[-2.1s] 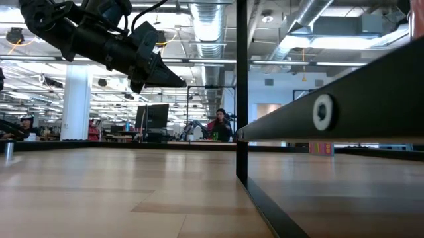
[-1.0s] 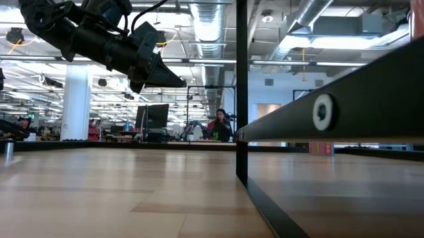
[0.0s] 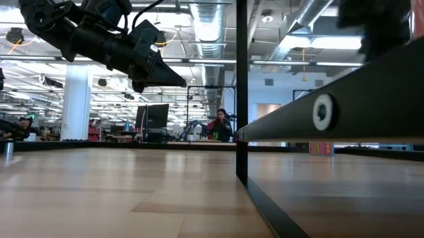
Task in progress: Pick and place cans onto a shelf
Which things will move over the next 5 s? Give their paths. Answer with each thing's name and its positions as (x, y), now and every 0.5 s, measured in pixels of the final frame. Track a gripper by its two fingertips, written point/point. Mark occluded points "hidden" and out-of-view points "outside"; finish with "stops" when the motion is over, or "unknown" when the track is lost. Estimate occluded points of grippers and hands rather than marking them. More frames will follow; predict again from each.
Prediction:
robot's right gripper: (361, 80)/(361, 80) (318, 113)/(322, 113) (314, 132)/(324, 130) (315, 137)/(318, 136) (334, 100)/(334, 100) outside outside outside outside outside (389, 30)/(388, 30)

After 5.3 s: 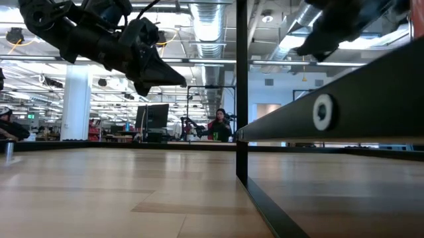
sliced carrots can: hidden hidden hidden hidden hidden hidden (174, 100) (208, 123) (225, 137) (229, 144) (229, 144)
robot's left gripper: (187, 78)/(187, 78) (151, 69)/(151, 69) outside outside outside (62, 79)/(62, 79) (166, 88)/(166, 88) (206, 112)/(206, 112) (216, 117)/(216, 117) (222, 105)/(222, 103) (201, 58)/(200, 57)
robot's right gripper: (300, 50)/(299, 50) (264, 69)/(264, 70) (256, 77)/(256, 77) (255, 74)/(255, 75) (255, 74)/(255, 74) (255, 74)/(255, 74) (255, 74)/(255, 75) (256, 76)/(255, 76) (258, 80)/(258, 81) (260, 81)/(260, 81) (260, 63)/(259, 65)

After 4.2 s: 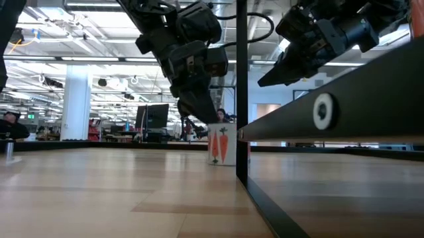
sliced carrots can: (229, 144) (229, 144) (229, 144) (230, 144) (243, 143) (304, 76) (329, 58) (345, 59) (362, 60) (378, 61) (376, 63)
robot's left gripper: (218, 120)/(218, 118) (221, 79)/(220, 78) (186, 63)/(186, 62) (170, 59)/(170, 59) (160, 65)/(160, 64) (160, 65)/(160, 65) (160, 67)/(160, 66) stops
robot's right gripper: (259, 81)/(259, 81) (259, 76)/(258, 76) (256, 72)/(253, 76) (243, 112)/(236, 112) (254, 135)/(252, 134) (301, 58)/(300, 58) (323, 28)/(322, 31) (337, 36)/(336, 39) (350, 21)/(344, 34) outside/(333, 21) (273, 13)/(273, 14)

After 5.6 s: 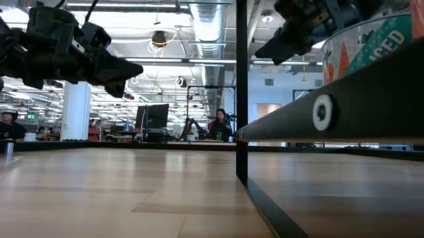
robot's left gripper: (147, 67)/(147, 67) (145, 63)/(145, 63) (135, 70)/(135, 70) (123, 68)/(123, 68) (117, 55)/(117, 55) stops
robot's right gripper: (257, 51)/(257, 51) (283, 58)/(283, 58) (318, 50)/(318, 50) (334, 52)/(334, 52) (338, 54)/(338, 54) stops

